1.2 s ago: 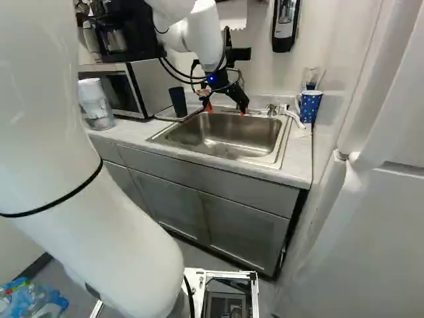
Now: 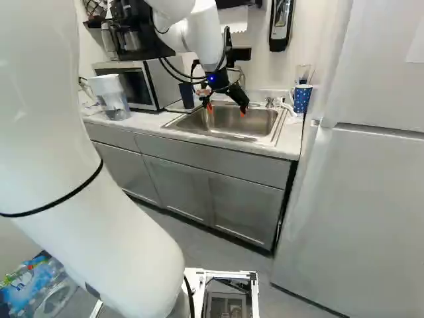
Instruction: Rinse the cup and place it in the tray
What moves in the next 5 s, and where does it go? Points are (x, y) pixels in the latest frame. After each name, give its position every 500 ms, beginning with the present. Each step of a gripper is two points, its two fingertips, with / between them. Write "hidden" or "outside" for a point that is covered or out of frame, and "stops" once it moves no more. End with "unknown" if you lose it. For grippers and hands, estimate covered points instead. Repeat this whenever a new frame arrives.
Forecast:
black gripper with orange fingertips: (211, 113)/(242, 117) (212, 113)/(242, 117) (212, 113)/(242, 117) (212, 113)/(242, 117) (212, 114)/(242, 117) (211, 114)/(242, 118) (210, 116)/(240, 120) (207, 120)/(238, 124) (203, 125)/(235, 128) (198, 131)/(230, 133) (191, 138)/(223, 140)

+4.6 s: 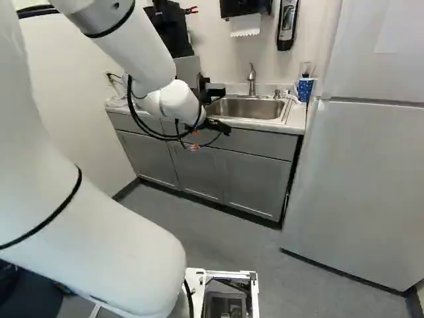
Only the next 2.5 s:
black gripper with orange fingertips: (197, 133)/(229, 134) (189, 139)/(222, 141) (185, 144)/(218, 146) (180, 150)/(213, 152) (178, 152)/(211, 154) (178, 152)/(211, 154)

